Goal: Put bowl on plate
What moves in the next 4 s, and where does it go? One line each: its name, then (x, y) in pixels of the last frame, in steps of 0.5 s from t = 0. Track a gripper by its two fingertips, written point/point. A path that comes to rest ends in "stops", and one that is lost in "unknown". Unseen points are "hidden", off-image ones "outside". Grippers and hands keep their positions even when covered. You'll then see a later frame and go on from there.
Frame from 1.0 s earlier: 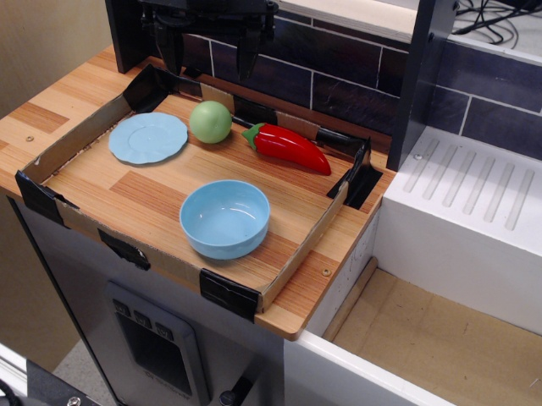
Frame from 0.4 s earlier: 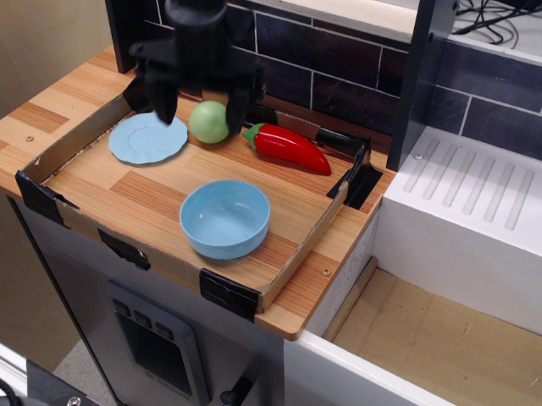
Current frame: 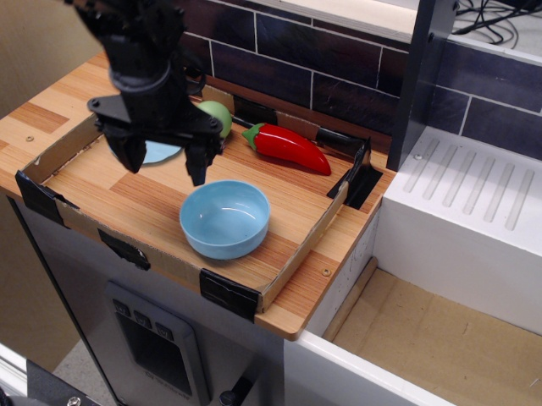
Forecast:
light blue bowl: (225, 219) (225, 220) (225, 220) (215, 187) (150, 110) (128, 105) (141, 111) (138, 115) (136, 119)
black robot gripper: (134, 172)/(198, 184) (156, 194)/(204, 206) (178, 216)/(210, 228) (165, 190)/(182, 194) (104, 124)/(118, 120) (86, 121)/(100, 117) (99, 126)/(113, 122) (91, 98)/(133, 91) (83, 70)/(152, 60)

